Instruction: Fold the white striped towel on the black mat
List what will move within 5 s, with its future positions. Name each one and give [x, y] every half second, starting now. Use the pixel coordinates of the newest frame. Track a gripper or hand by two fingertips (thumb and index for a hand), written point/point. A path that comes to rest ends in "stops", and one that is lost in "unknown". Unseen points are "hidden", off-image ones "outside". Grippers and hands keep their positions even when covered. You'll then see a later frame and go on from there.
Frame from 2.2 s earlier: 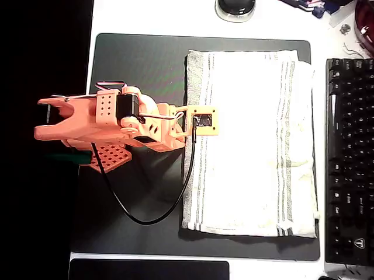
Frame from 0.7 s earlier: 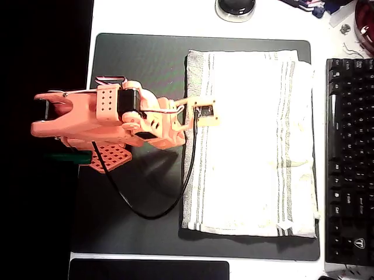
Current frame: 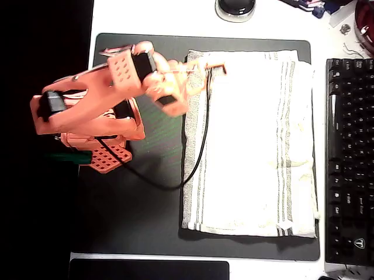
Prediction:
white striped towel: [250, 144] [250, 144] [250, 144] [250, 144] [250, 144] [250, 144] [250, 144] [250, 144] [249, 139] [248, 133] [247, 131]
orange robot gripper: [188, 111]/[189, 104] [199, 82]/[200, 74] [222, 60]/[223, 49] [232, 64]/[236, 43] [234, 68]/[238, 46] [236, 71]/[241, 49] [237, 68]/[241, 54] [237, 65]/[239, 60] [234, 58]/[236, 53] [231, 50]/[233, 46] [234, 48]/[236, 43]
human hand: outside [1, 244]/[6, 228] [28, 215]/[43, 199] [51, 213]/[64, 199] [62, 214]/[75, 200] [73, 215]/[85, 201] [69, 213]/[82, 198] [63, 210]/[77, 195] [49, 207]/[64, 191] [35, 206]/[51, 190] [25, 222]/[41, 207]

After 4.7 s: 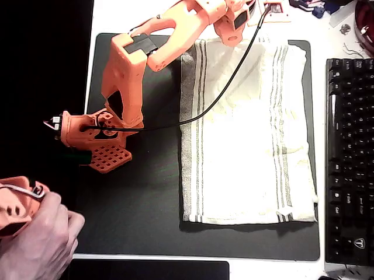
white striped towel: [247, 131] [247, 131] [248, 135] [248, 142] [248, 151] [249, 162] [249, 173] [248, 180] stops
orange robot gripper: [230, 47]/[232, 43] [237, 48]/[238, 44] [239, 59]/[240, 54] [243, 78]/[244, 73] [246, 104]/[247, 99] [247, 143]/[248, 138] [248, 181]/[249, 177] [235, 222]/[237, 217] [236, 219]/[239, 208] [235, 179]/[238, 168] [216, 159]/[219, 148]
human hand: [32, 210]/[48, 194] [20, 230]/[36, 216] [9, 259]/[25, 244] outside outside outside outside outside outside outside outside

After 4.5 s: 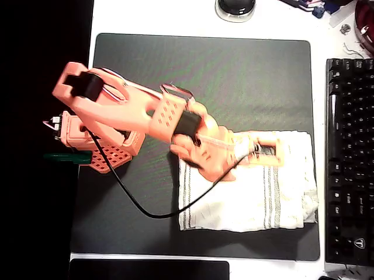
orange robot gripper: [235, 179]/[238, 168] [216, 159]/[219, 148] [198, 140]/[200, 128] [183, 125]/[185, 113] [182, 127]/[184, 116] [182, 130]/[183, 118] [186, 132]/[187, 120] [189, 137]/[189, 127] [186, 144]/[187, 136] [186, 145]/[187, 138] [186, 146]/[186, 140]

